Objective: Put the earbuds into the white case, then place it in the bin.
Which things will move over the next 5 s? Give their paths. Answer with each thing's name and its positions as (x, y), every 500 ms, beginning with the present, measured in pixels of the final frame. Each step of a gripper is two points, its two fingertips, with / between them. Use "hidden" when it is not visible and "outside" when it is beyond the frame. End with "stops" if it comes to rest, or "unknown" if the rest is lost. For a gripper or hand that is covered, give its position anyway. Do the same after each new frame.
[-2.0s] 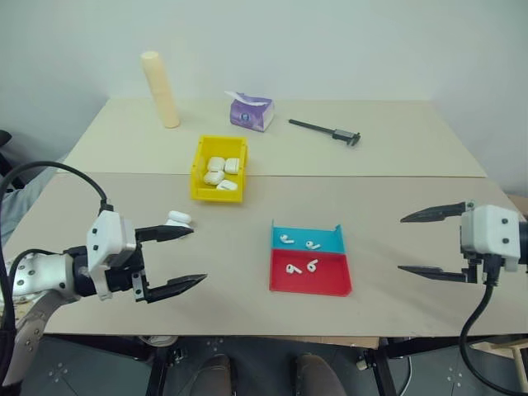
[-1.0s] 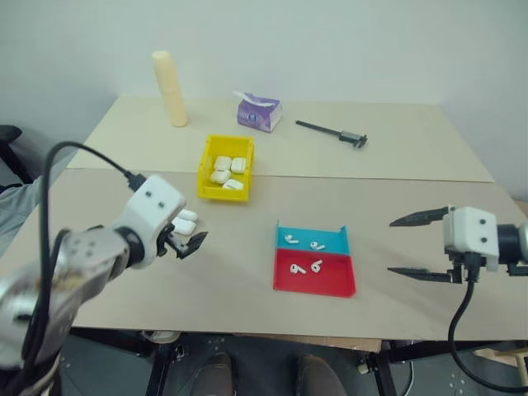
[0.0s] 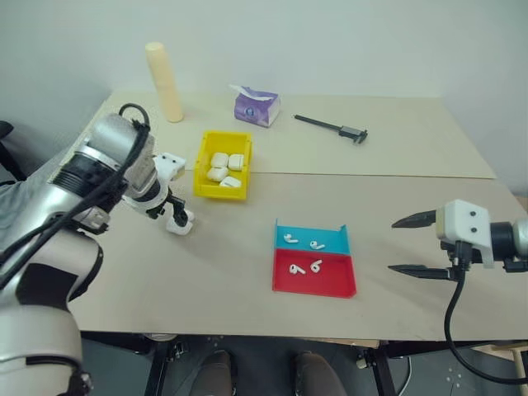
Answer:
white earbud charging case: (179, 223) (179, 223) (179, 223) (179, 223) (199, 183) (236, 194) (239, 247) (235, 260) (236, 266) stops
left gripper: (159, 212)/(184, 224) (164, 220)/(193, 229) (165, 220)/(194, 230) (168, 224)/(189, 231) (190, 181)/(208, 200) (229, 189)/(254, 209) (234, 234)/(253, 262) (234, 245)/(248, 275) (236, 249)/(249, 280) stops
right gripper: (391, 226)/(388, 266) (391, 232)/(387, 272) (394, 232)/(389, 271) (394, 233)/(389, 272) (395, 219)/(390, 261) (364, 219)/(366, 264) (303, 236)/(309, 280) (294, 251)/(296, 277) (293, 259)/(294, 276) (292, 261)/(293, 277) (290, 263)/(292, 277)

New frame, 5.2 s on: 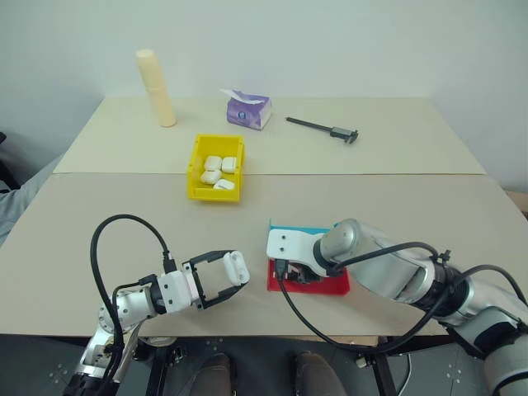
white earbud charging case: (236, 268) (236, 267) (236, 266) (236, 265) (245, 252) (266, 231) (271, 231) (275, 230) (276, 232) (277, 235) (261, 253)
white earbud: hidden hidden hidden hidden hidden (294, 170) (287, 189) (281, 205) (282, 213) (283, 222) (266, 242)
left gripper: (236, 252)/(248, 282) (236, 251)/(248, 281) (236, 250)/(248, 280) (236, 249)/(248, 279) (243, 235)/(259, 268) (262, 213)/(283, 250) (267, 212)/(288, 254) (272, 213)/(292, 257) (273, 214)/(292, 260) (275, 215)/(292, 262) (259, 235)/(273, 277)
right gripper: (290, 264)/(291, 277) (290, 265)/(291, 275) (290, 266)/(291, 273) (291, 266)/(293, 273) (294, 227)/(293, 236) (291, 163)/(286, 175) (284, 180)/(278, 194) (278, 194)/(272, 210) (279, 198)/(274, 218) (285, 196)/(278, 229) (288, 208)/(284, 233)

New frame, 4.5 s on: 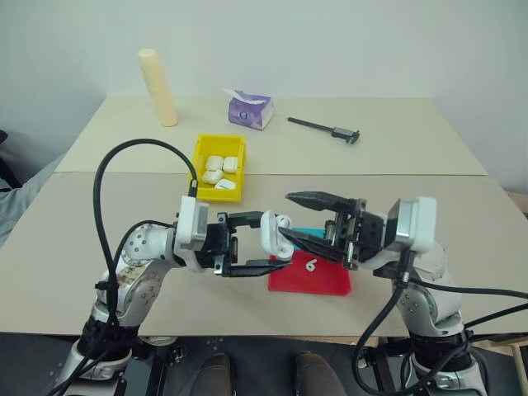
white earbud charging case: (277, 235) (261, 253) (246, 272) (240, 278) (241, 277) (241, 277) (241, 277) (242, 273) (264, 239) (280, 219) (287, 220)
white earbud: (283, 222) (266, 242) (249, 261) (243, 268) (244, 267) (244, 267) (244, 267) (245, 263) (268, 229) (285, 209) (293, 208)
white earbud: hidden hidden (288, 239) (288, 239) hidden hidden hidden hidden hidden (326, 165) (302, 214)
left gripper: (275, 215)/(292, 262) (259, 235)/(273, 277) (243, 255)/(254, 291) (237, 262)/(247, 296) (239, 261)/(249, 295) (239, 261)/(249, 295) (239, 261)/(249, 294) (240, 256)/(250, 290) (262, 223)/(275, 262) (278, 203)/(293, 245) (285, 203)/(300, 246)
right gripper: (285, 196)/(278, 229) (288, 208)/(284, 233) (290, 220)/(289, 237) (287, 229)/(289, 242) (284, 233)/(286, 243) (283, 235)/(285, 243) (283, 235)/(285, 243) (286, 232)/(288, 239) (318, 172)/(313, 183) (327, 155)/(318, 170) (303, 204)/(296, 222)

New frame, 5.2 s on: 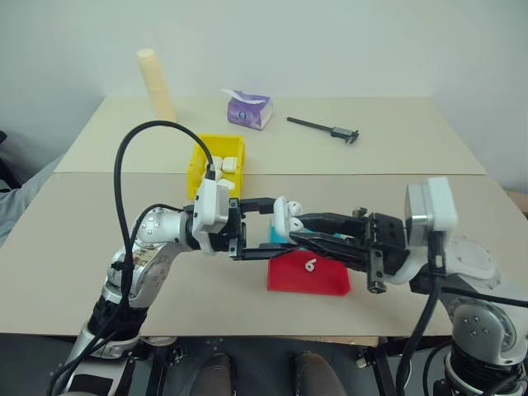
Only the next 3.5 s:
white earbud charging case: (288, 220) (287, 219) (287, 217) (296, 221) (307, 224) (304, 225) (294, 191) hidden
white earbud: (295, 226) (294, 225) (294, 224) (302, 228) (311, 233) hidden hidden hidden
left gripper: (286, 203)/(301, 246) (285, 202)/(300, 243) (284, 202)/(299, 240) (291, 203)/(306, 241) (301, 206)/(316, 244) (302, 210)/(311, 244) (289, 179)/(302, 208) (233, 155)/(248, 162)
right gripper: (295, 217)/(289, 234) (304, 209)/(297, 228) (313, 201)/(306, 221) (301, 203)/(297, 215) (285, 215)/(285, 219) (299, 215)/(298, 219) (321, 178)/(320, 182) (327, 190)/(326, 194)

